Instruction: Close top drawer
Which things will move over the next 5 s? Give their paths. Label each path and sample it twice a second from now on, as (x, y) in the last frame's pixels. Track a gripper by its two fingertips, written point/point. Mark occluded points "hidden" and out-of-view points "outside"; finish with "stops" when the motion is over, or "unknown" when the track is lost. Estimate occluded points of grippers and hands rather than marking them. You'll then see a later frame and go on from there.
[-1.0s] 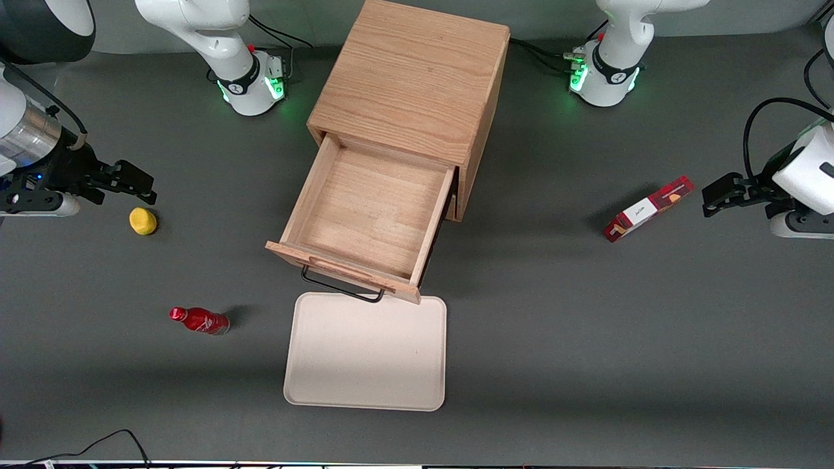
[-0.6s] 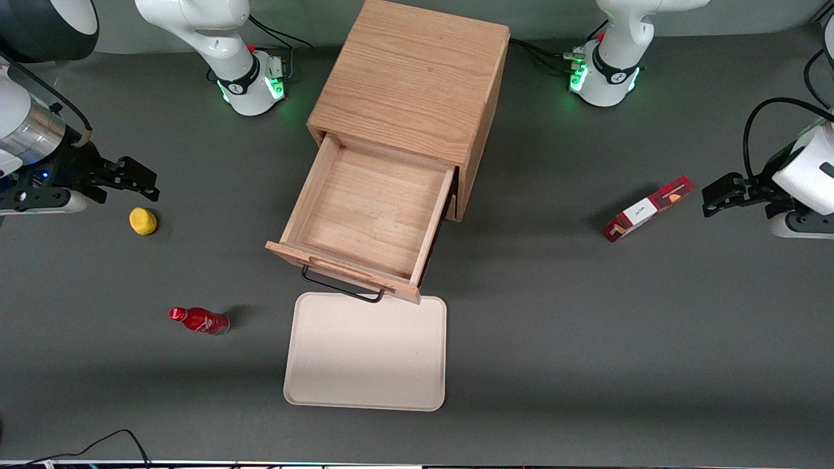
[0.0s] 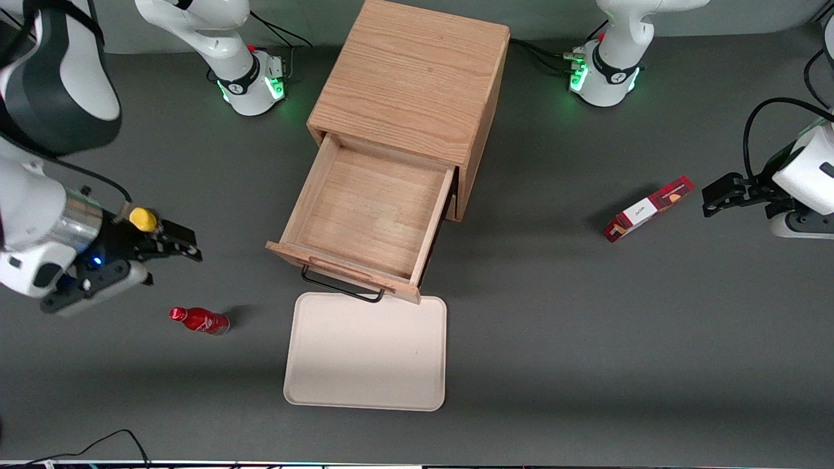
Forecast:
wooden top drawer: (366, 216) (366, 216) (366, 216) (366, 216) (366, 216) (366, 216) (369, 211) (375, 196) (382, 179) (389, 160) (396, 143)
gripper: (151, 277)/(196, 255) (218, 328)/(258, 298) (292, 333)/(320, 296) (304, 330)/(328, 296) (315, 323)/(338, 288) (322, 317)/(344, 282) (321, 309)/(342, 274) (324, 294)/(345, 258) (334, 280)/(355, 244) (344, 261)/(363, 225) (352, 244)/(370, 208)

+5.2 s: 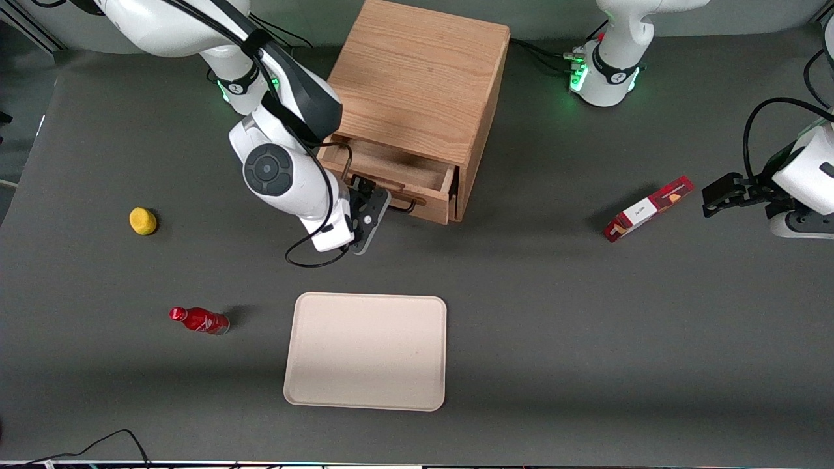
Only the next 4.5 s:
wooden top drawer: (399, 135) (405, 118) (407, 114) stops
gripper: (355, 237)/(373, 201) (365, 221)/(382, 184) (371, 212)/(388, 176) (369, 211)/(387, 175) (366, 203)/(385, 166) (356, 198)/(377, 159) (281, 216)/(313, 179) (151, 225)/(196, 209) (102, 207)/(150, 205) (85, 199)/(133, 200)

